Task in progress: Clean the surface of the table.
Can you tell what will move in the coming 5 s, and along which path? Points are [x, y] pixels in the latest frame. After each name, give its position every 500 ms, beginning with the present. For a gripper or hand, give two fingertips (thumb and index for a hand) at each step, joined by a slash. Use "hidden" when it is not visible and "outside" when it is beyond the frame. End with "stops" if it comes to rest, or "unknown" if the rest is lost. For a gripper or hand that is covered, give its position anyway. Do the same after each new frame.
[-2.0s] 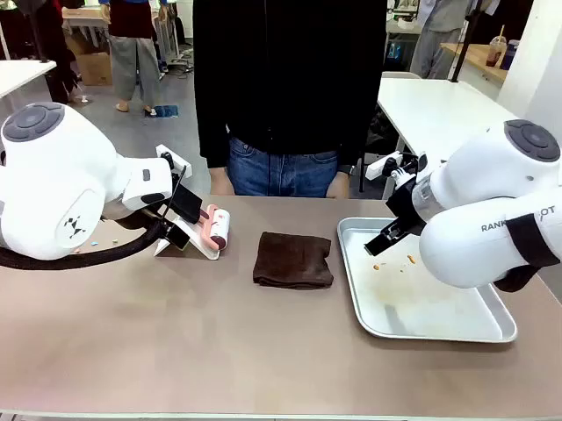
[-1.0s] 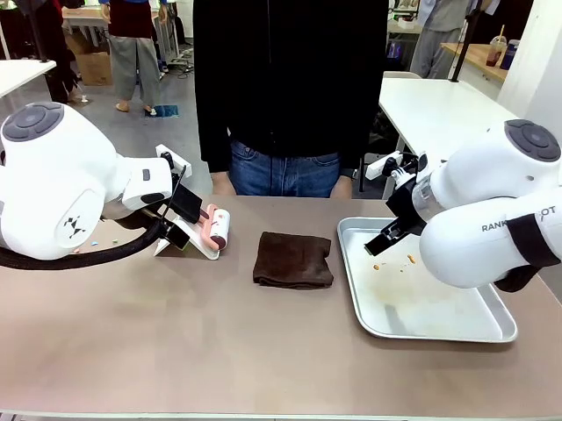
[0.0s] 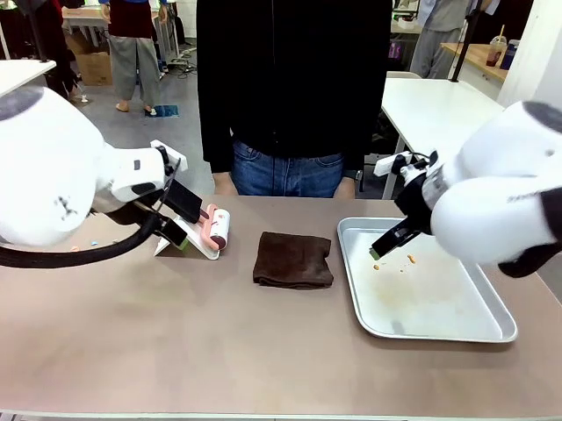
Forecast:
robot's left gripper: [182, 247]/[152, 229] [110, 218]/[83, 213] outside outside outside outside outside [98, 131]/[74, 148] [150, 162]/[114, 174] [158, 173]/[123, 185] [164, 178]/[129, 190]
robot's right gripper: [403, 237]/[373, 254] [456, 227]/[427, 221] [536, 224]/[542, 191] outside outside outside [514, 202]/[509, 172] [400, 211]/[368, 186] [348, 226]/[308, 205] [346, 228]/[307, 209] [343, 230]/[304, 214]

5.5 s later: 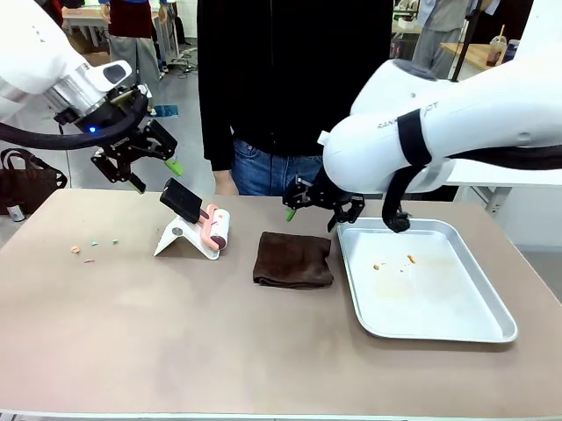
robot's left gripper: [181, 176]/[147, 191] [180, 181]/[148, 198] [185, 190]/[153, 207] [192, 187]/[162, 205] [189, 191]/[160, 208] [189, 190]/[160, 208] [190, 191]/[160, 208] [190, 191]/[161, 208] [183, 199]/[175, 204] [187, 196]/[180, 201] [188, 194]/[181, 198]
robot's right gripper: [327, 229]/[289, 217] [320, 231]/[282, 221] [320, 237]/[282, 228] [322, 239]/[284, 232] [327, 245]/[290, 242] [335, 257]/[296, 257] [325, 259]/[287, 256] [326, 262]/[289, 258] [313, 264]/[301, 263] [310, 262]/[305, 261] [309, 262]/[305, 261]

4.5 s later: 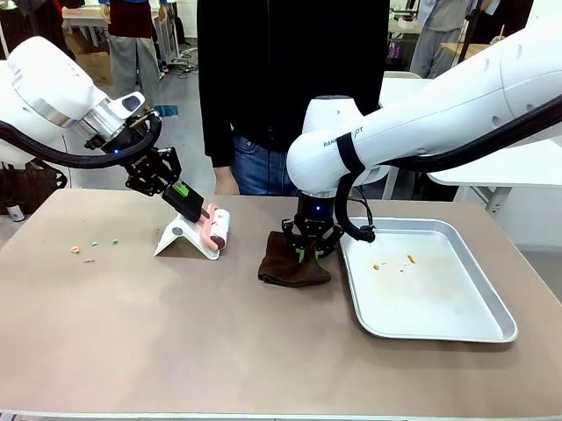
pink lint roller with black handle: [199, 215] [201, 211] [201, 210] [179, 196] [98, 185] [33, 209] [9, 211] [4, 204] stops
brown cloth: [293, 261] [293, 261] [297, 257] [292, 231] [335, 225] [422, 220] [463, 216] [472, 218] stops
hand on the left: [237, 200]/[228, 209] [236, 199]/[227, 208] [234, 198]/[225, 207] [234, 199]/[226, 208] [235, 200]/[227, 209] [235, 200]/[227, 209] [235, 200]/[226, 208] [234, 199]/[225, 208] [234, 198]/[225, 207] [224, 181]/[214, 189] [186, 162]/[166, 171]
robot's left gripper: [187, 196]/[180, 201] [188, 194]/[181, 198] [187, 191]/[181, 196] [160, 178]/[156, 185] [70, 170]/[71, 179] outside outside stops
robot's right gripper: [310, 262]/[305, 261] [309, 262]/[305, 261] [311, 252]/[307, 251] [295, 221]/[292, 218] [338, 214]/[337, 210] [432, 210]/[433, 205] [482, 206]/[484, 202] stops

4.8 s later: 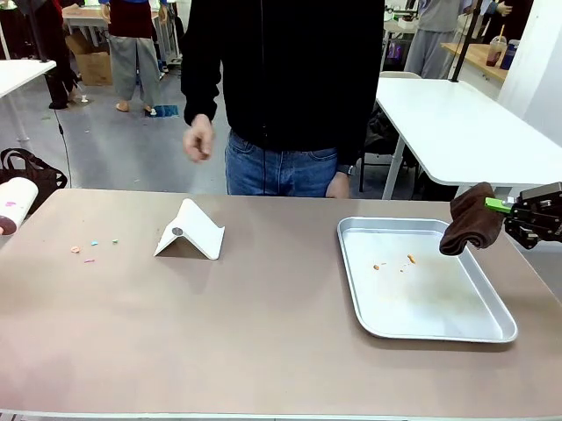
pink lint roller with black handle: [4, 207] [4, 207] [6, 213] [11, 221] [18, 231] [25, 239] [32, 243] [46, 241] [64, 236] [52, 231] [33, 226]
colored paper scraps: [93, 249] [93, 249] [93, 249] [93, 249] [93, 249] [93, 249] [93, 249] [97, 246] [102, 241] [82, 233] [55, 224]
hand on the left: [207, 155]/[196, 161] [155, 173]/[122, 186] [154, 171]/[121, 184] [154, 171]/[121, 183] [153, 173]/[121, 185] [152, 176]/[122, 188] [155, 179]/[124, 192] [173, 189]/[150, 200] [202, 203]/[191, 212] [209, 205]/[201, 213] [212, 205]/[204, 212]
hand on the right: [327, 200]/[334, 209] [328, 199]/[335, 208] [327, 199]/[334, 208] [327, 199]/[334, 208] [324, 200]/[331, 208] [321, 200]/[328, 209] [316, 200]/[323, 209] [315, 200]/[322, 209] [315, 201]/[322, 210] [313, 201]/[320, 209] [311, 200]/[318, 209]
robot's left gripper: outside outside outside outside outside outside outside [8, 235]/[6, 244] [34, 228]/[31, 236] [59, 224]/[56, 231] [58, 205]/[57, 213]

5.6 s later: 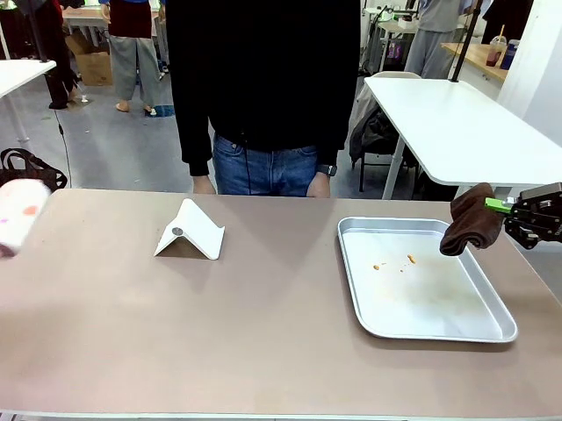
pink lint roller with black handle: [11, 219] [4, 246] stops
brown cloth: [472, 218] [472, 218] [472, 218] [471, 218] [468, 216] [460, 220] [445, 230] [436, 243] [418, 249] [398, 253] [379, 263]
colored paper scraps: [23, 213] [4, 251] stops
orange food crumbs: [395, 264] [395, 264] [395, 264] [395, 264] [395, 264] [395, 264] [395, 264] [395, 264] [390, 265] [384, 266] hidden
hand on the left: [215, 203]/[206, 211] [230, 203]/[221, 212] [235, 203]/[226, 212] [237, 203]/[228, 212] stops
hand on the right: [307, 200]/[314, 209] [330, 199]/[337, 208] stops
robot's right gripper: [483, 208]/[485, 204] [483, 208]/[485, 204] [483, 208]/[485, 204] [483, 208]/[485, 204] [482, 210]/[483, 206] [466, 207]/[465, 204] [450, 222]/[447, 221] [434, 240]/[430, 239] [409, 249]/[406, 248] [390, 256]/[387, 255] [372, 266]/[369, 266]

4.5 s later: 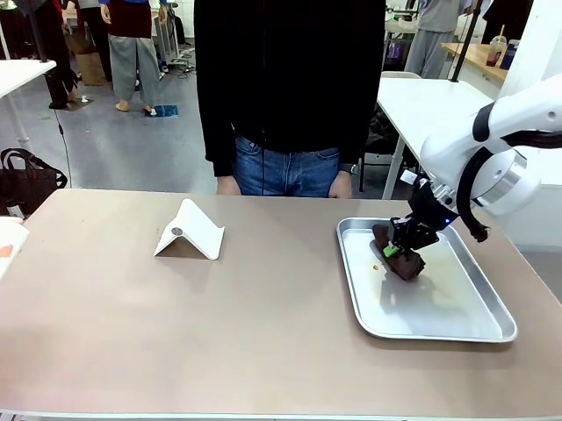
brown cloth: [398, 253] [379, 263] [377, 269] [395, 265] [413, 260] [431, 256] [419, 248] [407, 239] [407, 233] [415, 229] [423, 225]
hand on the left: [240, 205]/[231, 214] [241, 205]/[232, 214] [241, 206]/[233, 215] [242, 205]/[233, 214] [242, 204]/[233, 213] [242, 203]/[234, 211] [242, 201]/[233, 209] [241, 199]/[232, 207] [240, 197]/[232, 205] stops
robot's right gripper: [390, 256]/[387, 255] [372, 266]/[369, 266] [370, 274]/[367, 274] [380, 268]/[376, 267] [403, 259]/[399, 258] [426, 258]/[423, 256] [432, 254]/[429, 252] [410, 233]/[408, 231] [421, 218]/[422, 213] [431, 206]/[432, 201] [430, 210]/[431, 205]

